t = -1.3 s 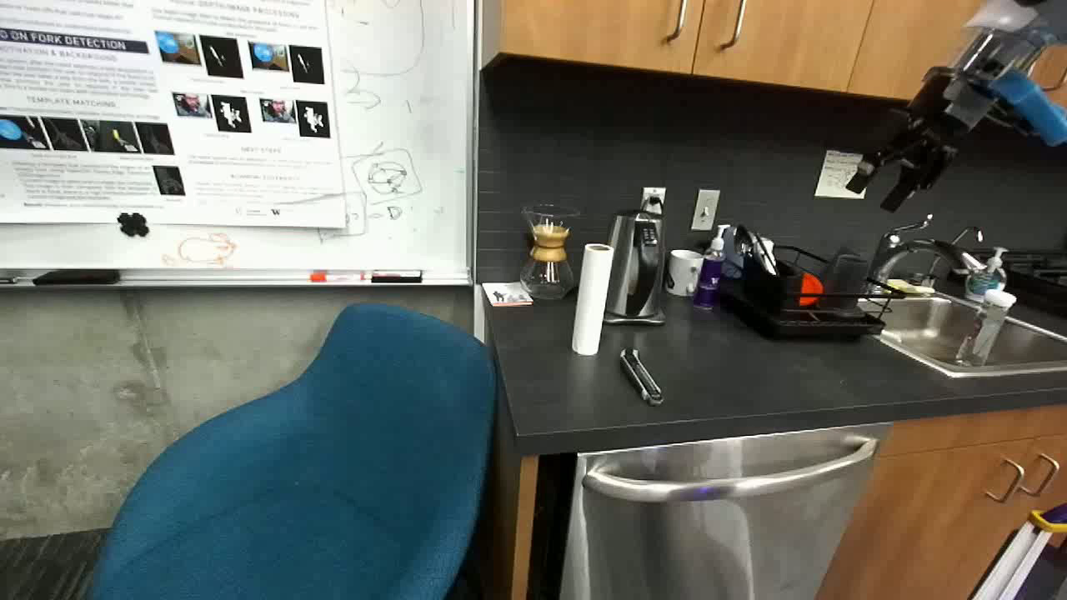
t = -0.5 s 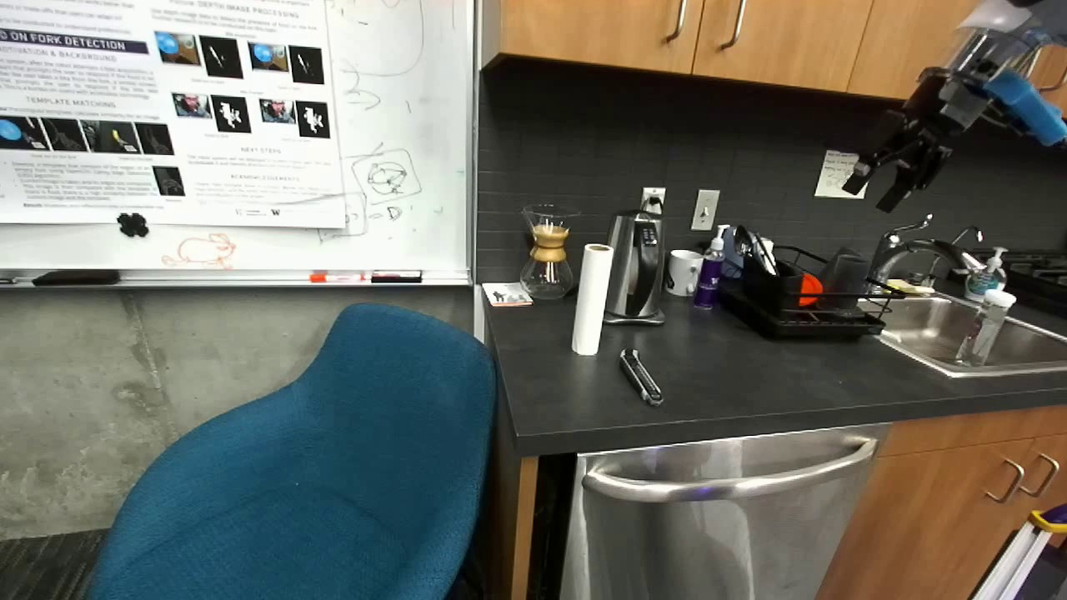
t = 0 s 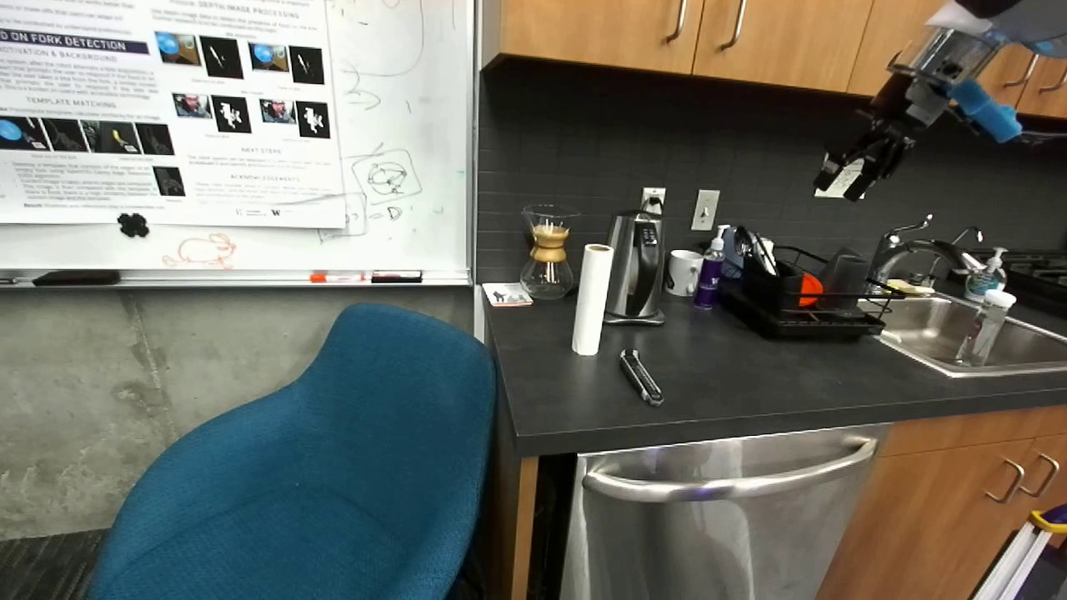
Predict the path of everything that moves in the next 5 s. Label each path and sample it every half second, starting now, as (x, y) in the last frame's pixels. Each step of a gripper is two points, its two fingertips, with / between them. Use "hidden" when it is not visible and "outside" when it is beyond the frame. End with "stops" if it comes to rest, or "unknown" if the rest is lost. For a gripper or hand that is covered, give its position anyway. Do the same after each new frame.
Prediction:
gripper: (846, 201)/(818, 191) (816, 193)/(794, 194) (792, 186)/(769, 189) (776, 193)/(752, 197) (769, 206)/(744, 210) (765, 209)/(739, 210) (762, 209)/(737, 211) (762, 210)/(737, 211) (752, 213)/(727, 216) (731, 215)/(706, 219) (728, 210)/(701, 217)

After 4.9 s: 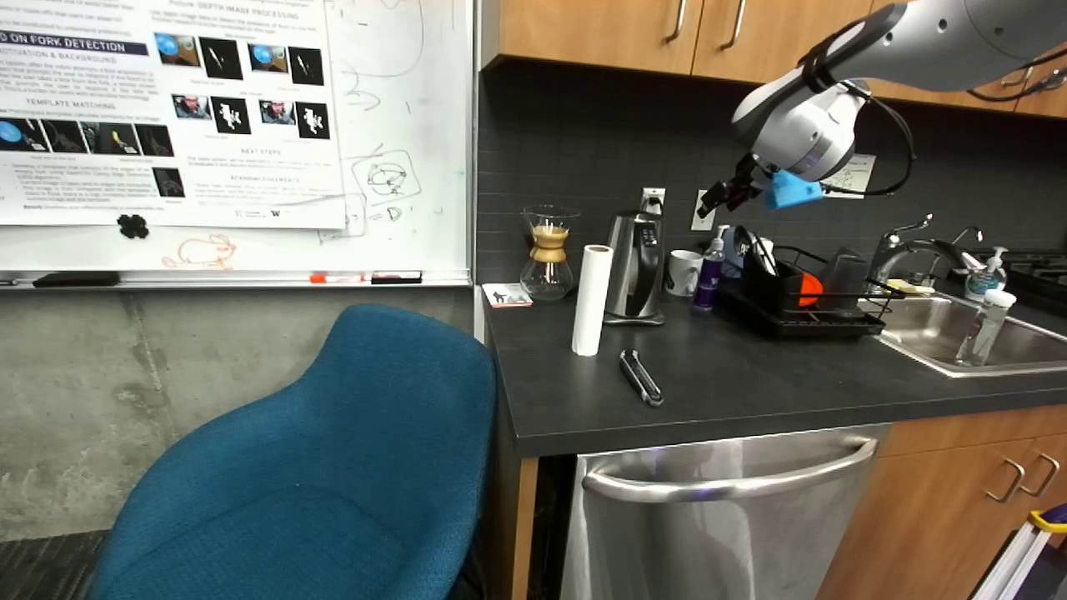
gripper: (728, 209)/(701, 216) (737, 209)/(710, 217) (745, 216)/(717, 226) (740, 225)/(713, 234) (732, 229)/(705, 236) (730, 231)/(706, 236) (720, 234)/(713, 236) (719, 233)/(714, 234) (732, 225)/(711, 229) (740, 224)/(711, 228) (732, 226)/(702, 226)

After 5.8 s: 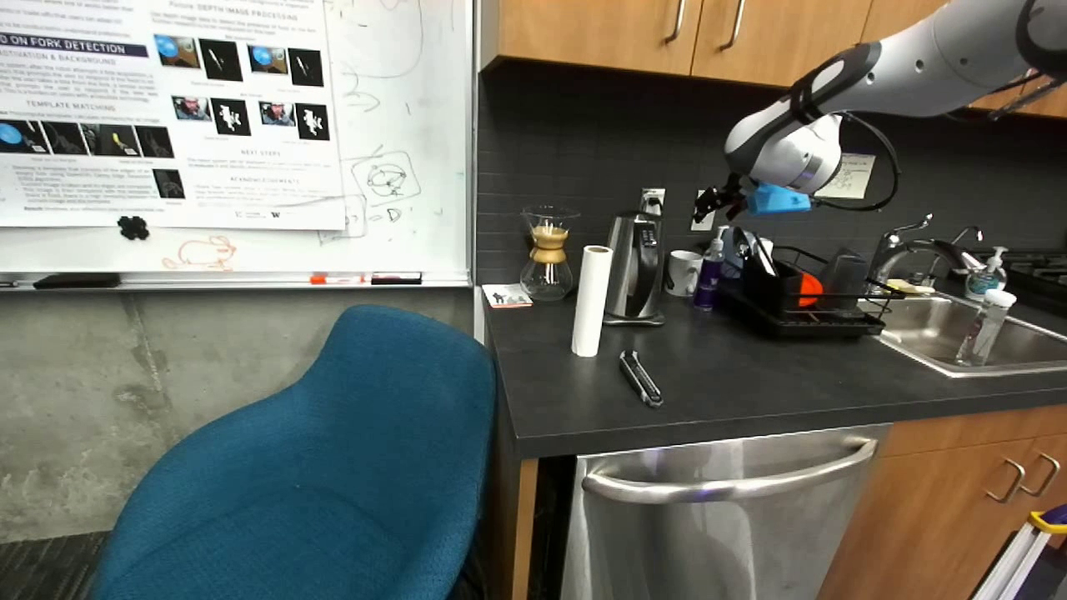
gripper: (727, 217)/(697, 220) (730, 219)/(700, 223) (736, 219)/(706, 224) (734, 226)/(704, 232) (724, 230)/(710, 233) (717, 232)/(717, 233) (724, 236)/(719, 237) (732, 236)/(710, 240) (731, 234)/(700, 239) stops

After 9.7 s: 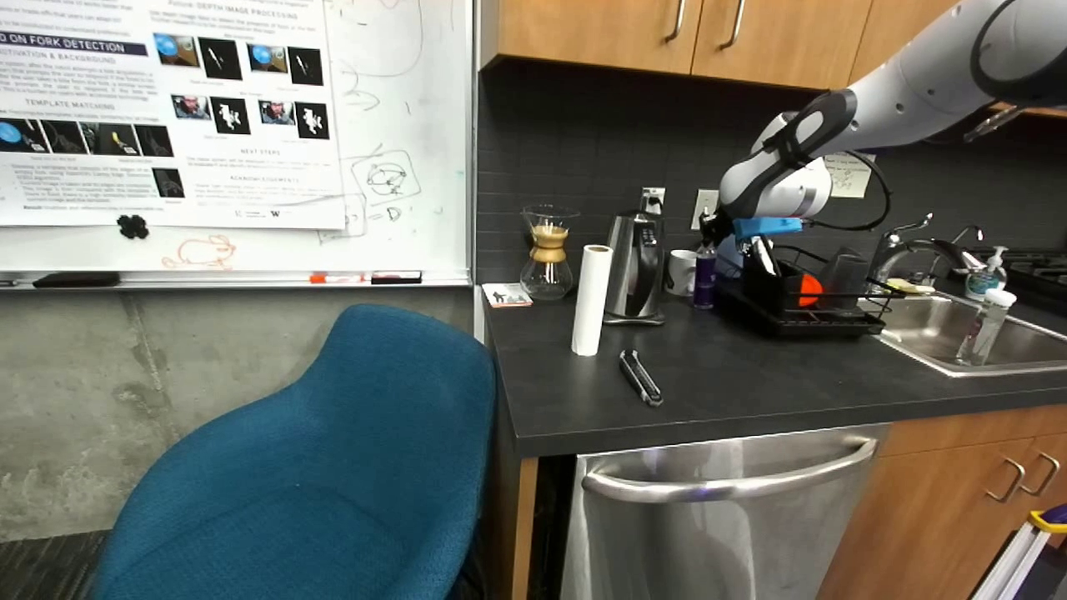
purple pump bottle: (705, 273) (708, 269) (708, 268) (707, 273) (709, 282) (709, 292) (710, 303) (714, 314) (719, 326) (724, 337) (724, 337)
gripper: (715, 243)/(705, 244) (714, 236)/(705, 237) (719, 233)/(710, 233) (718, 239)/(710, 239) (722, 245)/(715, 245) (726, 258)/(721, 257) (724, 263)/(721, 263) (728, 275)/(727, 275) (732, 289)/(734, 291) (740, 294)/(744, 297) (745, 297)/(760, 304)

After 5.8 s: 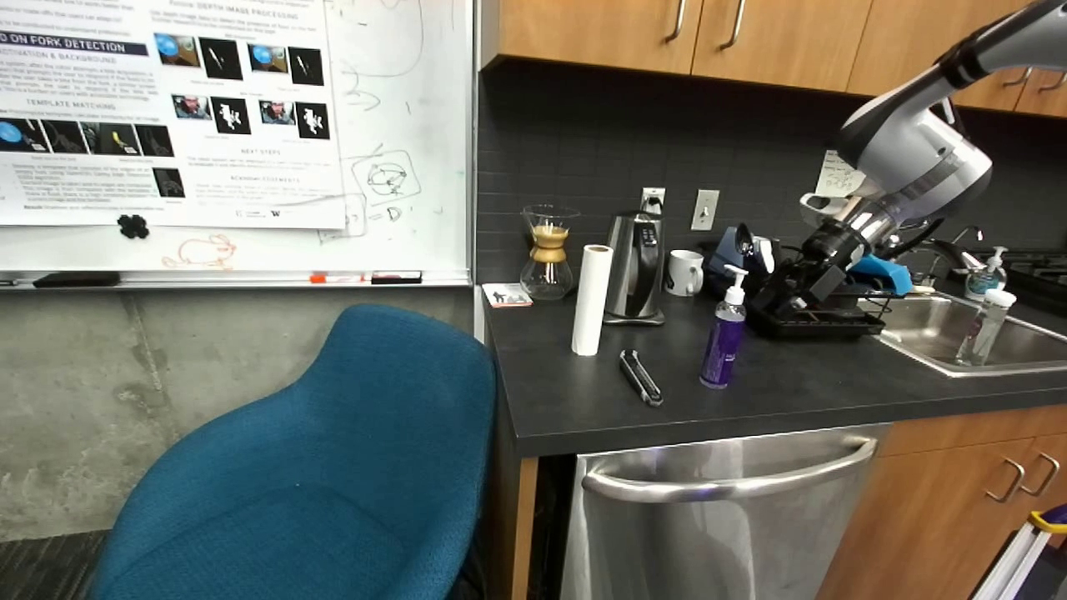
purple pump bottle: (724, 338) (724, 338) (724, 338) (724, 338) (720, 337) (725, 336) (746, 333) (792, 343) (777, 341) (758, 338) (739, 335)
gripper: (754, 309)/(778, 319) (743, 314)/(768, 322) (735, 321)/(760, 330) (721, 322)/(742, 329) (716, 323)/(730, 328) (721, 322)/(734, 327) (741, 318)/(753, 321) (785, 327)/(799, 329) (813, 328)/(828, 329) (813, 333)/(830, 334) (735, 316)/(745, 315)

